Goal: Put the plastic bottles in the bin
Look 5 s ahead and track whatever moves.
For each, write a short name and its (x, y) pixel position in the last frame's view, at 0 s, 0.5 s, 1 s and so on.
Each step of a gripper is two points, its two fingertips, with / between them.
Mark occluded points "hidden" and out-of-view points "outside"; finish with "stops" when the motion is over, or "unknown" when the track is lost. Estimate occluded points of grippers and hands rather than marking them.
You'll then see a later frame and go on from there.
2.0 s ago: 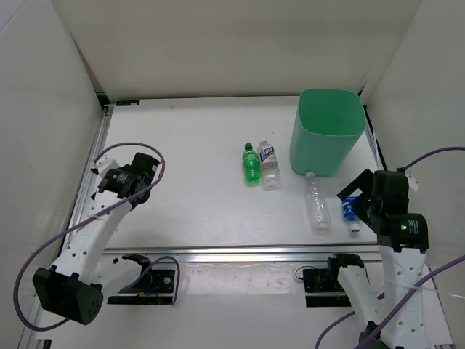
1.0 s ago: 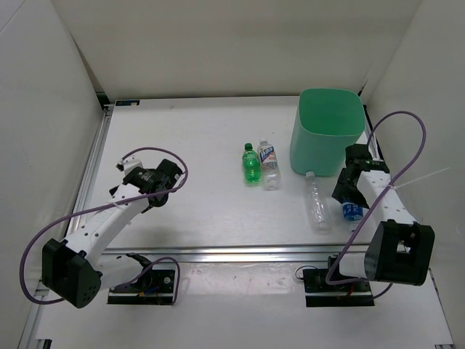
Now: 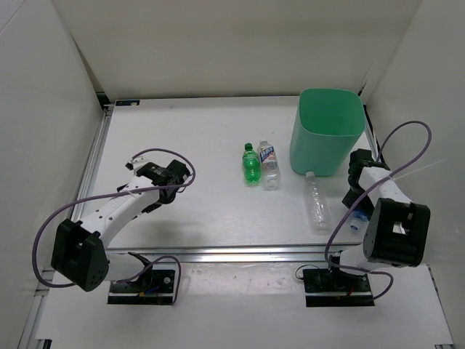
blue-label bottle: (360, 208) (388, 162) (371, 111) (323, 124) hidden hidden hidden hidden hidden hidden hidden
clear unlabeled bottle: (317, 203) (317, 203) (317, 203) (318, 203) (323, 202) (324, 203) (320, 192) (335, 106) (324, 113) (319, 110) (319, 110)
robot's left gripper: (128, 213)/(150, 201) (136, 204)/(159, 193) (133, 202)/(158, 190) (134, 208)/(158, 194) (136, 210)/(160, 198) (140, 209)/(164, 198) (138, 211)/(162, 199) (138, 211)/(162, 199) (155, 182)/(180, 172) (214, 156)/(237, 153) (235, 150)/(255, 147)
robot's right gripper: (355, 211)/(370, 219) (378, 163)/(392, 177) (349, 100)/(363, 112) (329, 111)/(352, 125) (316, 191)/(340, 198) (311, 200)/(335, 201) (307, 198)/(320, 198) (330, 104)/(345, 109) (324, 86)/(350, 95) (333, 105)/(360, 119) (335, 112)/(362, 126)

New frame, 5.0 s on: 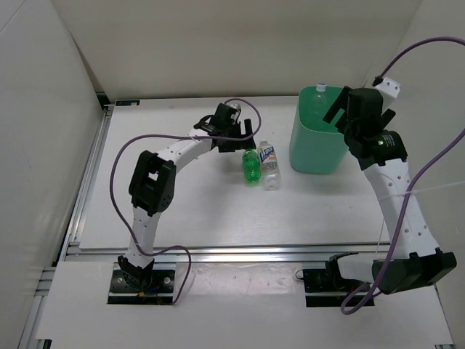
green bottle: (251, 164) (252, 166) (247, 115) (284, 68) (297, 85) (306, 92) (314, 119) hidden hidden hidden hidden
robot's left gripper: (235, 150)/(255, 147) (245, 160)/(258, 158) (239, 94)/(252, 88) (282, 67)/(294, 65) (289, 80)/(301, 78) (297, 87)/(309, 84) (284, 95)/(301, 93) (240, 125)/(257, 119) (255, 152)/(271, 146) (262, 160)/(278, 153) (260, 161)/(271, 155)
robot's right gripper: (335, 112)/(362, 126) (348, 116)/(375, 132) (354, 120)/(382, 136) (376, 121)/(403, 141) (386, 131)/(413, 153) (379, 130)/(407, 150) (366, 125)/(394, 144) (361, 131)/(388, 149) (360, 136)/(387, 153) (357, 145)/(385, 162) (357, 146)/(384, 162)

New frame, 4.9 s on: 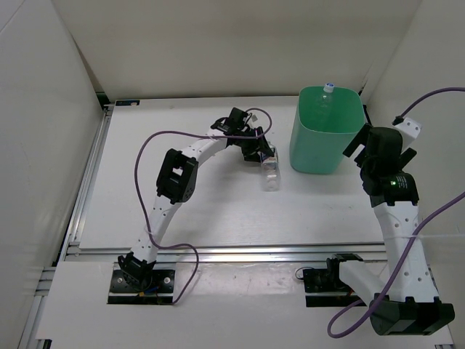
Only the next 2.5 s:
clear unlabeled bottle: (323, 109) (323, 109) (323, 109) (324, 109) (319, 118) (303, 134)
clear bottle with white, blue and orange label: (270, 166) (248, 127) (280, 80) (309, 94) (302, 116) (290, 116)
green bin: (325, 129) (325, 129) (325, 129) (325, 129) (320, 129) (308, 129)
robot's left gripper: (261, 161)/(272, 156) (240, 125)/(250, 117) (266, 64)/(274, 57) (302, 82)/(312, 79) (281, 112)/(300, 111) (188, 136)/(212, 131)
robot's right gripper: (357, 146)/(384, 162) (355, 148)/(382, 164) (357, 146)/(383, 163) (357, 144)/(384, 160) (360, 135)/(386, 152) (330, 130)/(358, 138)

